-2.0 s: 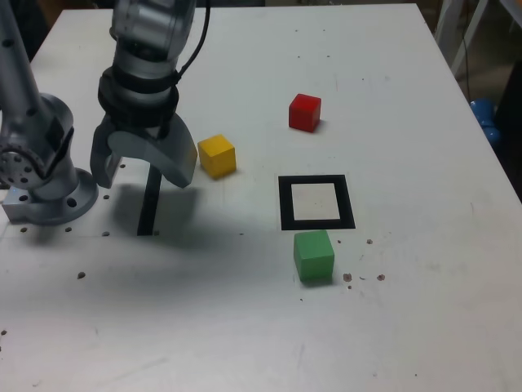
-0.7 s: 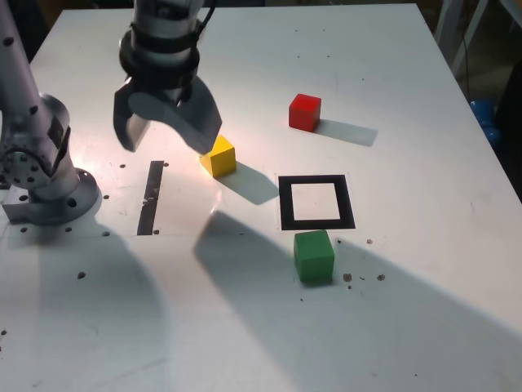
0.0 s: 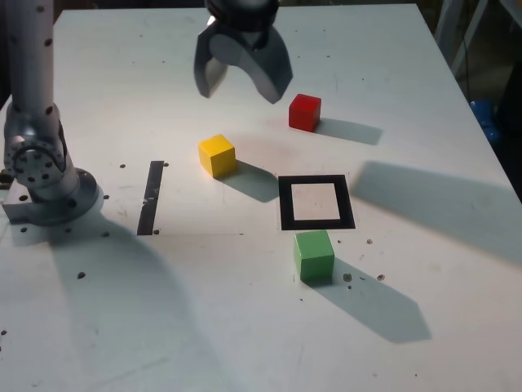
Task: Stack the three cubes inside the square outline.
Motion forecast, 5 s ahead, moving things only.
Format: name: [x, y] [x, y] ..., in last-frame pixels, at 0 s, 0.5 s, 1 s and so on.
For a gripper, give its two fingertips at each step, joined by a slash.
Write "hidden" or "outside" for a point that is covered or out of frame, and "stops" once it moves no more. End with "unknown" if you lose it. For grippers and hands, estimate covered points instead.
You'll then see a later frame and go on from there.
red cube: [305, 113] [305, 113] [305, 113] [301, 113] [296, 116] [296, 130] [297, 165] [305, 184] [310, 193] stops
gripper: [277, 118]/[218, 90] [320, 120]/[267, 93] [322, 125]/[284, 105] [304, 125]/[285, 115] [303, 130]/[284, 120] [305, 143]/[283, 134] [306, 181]/[283, 173] [315, 198]/[291, 190] [355, 212]/[291, 188] [325, 178]/[258, 157] [269, 161]/[204, 149]

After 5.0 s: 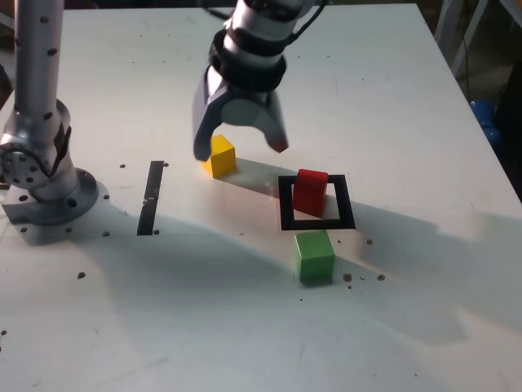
yellow cube: [217, 156] [217, 156] [217, 156] [218, 156] [222, 152] [245, 137] [268, 148] [291, 159] [306, 168] [308, 172] [308, 172]
gripper: [269, 161]/[204, 149] [249, 172]/[191, 166] [218, 169]/[197, 168] [217, 168]/[199, 167] [221, 166]/[202, 163] [264, 144]/[242, 140] [309, 161]/[286, 155] [311, 173]/[289, 166] [353, 196]/[284, 170] [351, 179]/[279, 153] [351, 169]/[286, 123]

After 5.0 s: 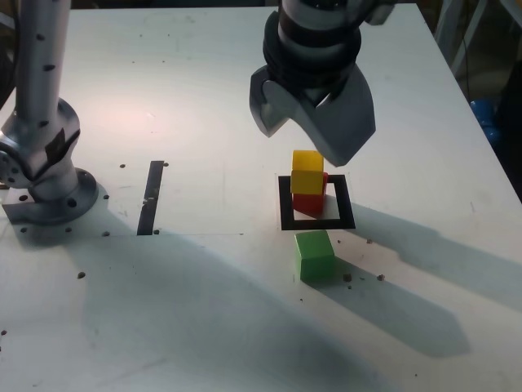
green cube: [314, 256] [314, 256] [314, 256] [314, 256] [314, 256] [315, 256] [312, 215] [308, 165] [304, 115] [305, 125] [306, 135]
gripper: [351, 169]/[286, 123] [353, 209]/[304, 146] [341, 257]/[296, 193] [341, 282]/[301, 222] [329, 287]/[304, 250] [321, 274]/[307, 255] [320, 248]/[306, 228] [314, 164]/[294, 147] [319, 129]/[294, 120] [319, 140]/[293, 132] [323, 152]/[294, 142]

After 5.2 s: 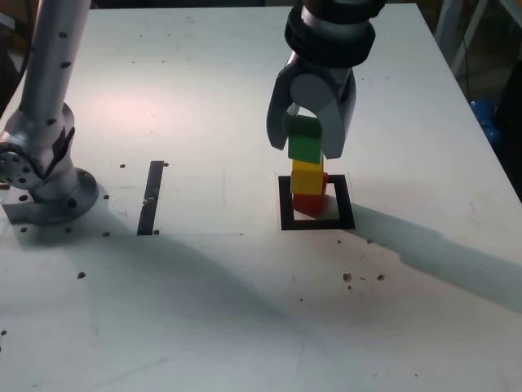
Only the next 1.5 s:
gripper: [357, 163]/[291, 140] [362, 164]/[288, 138] [294, 126]/[219, 103] [214, 158]/[141, 139]

